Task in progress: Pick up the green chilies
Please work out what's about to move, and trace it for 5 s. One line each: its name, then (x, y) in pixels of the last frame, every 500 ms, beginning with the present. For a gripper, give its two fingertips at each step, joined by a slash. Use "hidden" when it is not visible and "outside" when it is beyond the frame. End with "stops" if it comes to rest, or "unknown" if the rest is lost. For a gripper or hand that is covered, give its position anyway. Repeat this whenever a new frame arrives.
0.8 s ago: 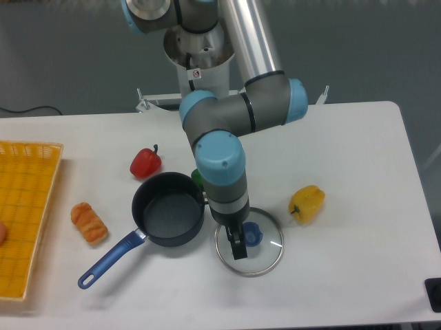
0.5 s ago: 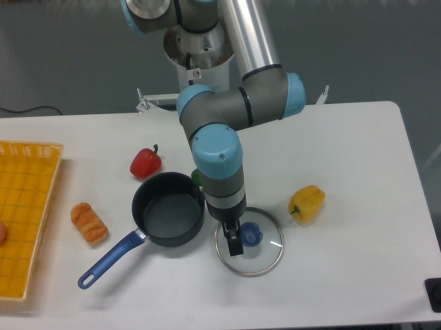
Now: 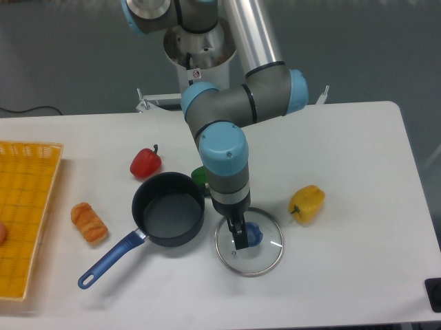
green pepper: (209, 179) (209, 179) (209, 179) (209, 179) (209, 179) (209, 179) (209, 179) (209, 179) (210, 180) (213, 181) (222, 178)
gripper: (241, 244)/(232, 209) (238, 237)/(226, 204) (240, 233)/(230, 200) (230, 209)/(225, 176) (219, 196)/(214, 164) (216, 191)/(212, 159) (216, 195)/(212, 163) (216, 195)/(213, 163) (216, 191)/(214, 172) (219, 190)/(217, 173) (230, 187)/(231, 169)

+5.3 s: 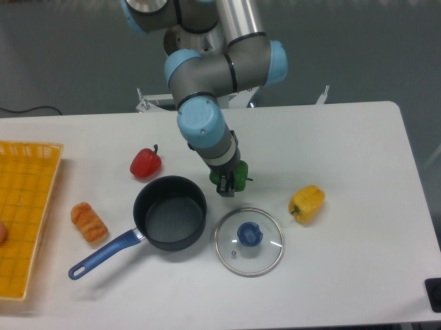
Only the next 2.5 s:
green pepper: (229, 175) (219, 184) (214, 185) stops
gripper: (235, 184)/(236, 166) (225, 195)/(224, 177) (218, 195)/(217, 177) (223, 193)/(221, 175) stops

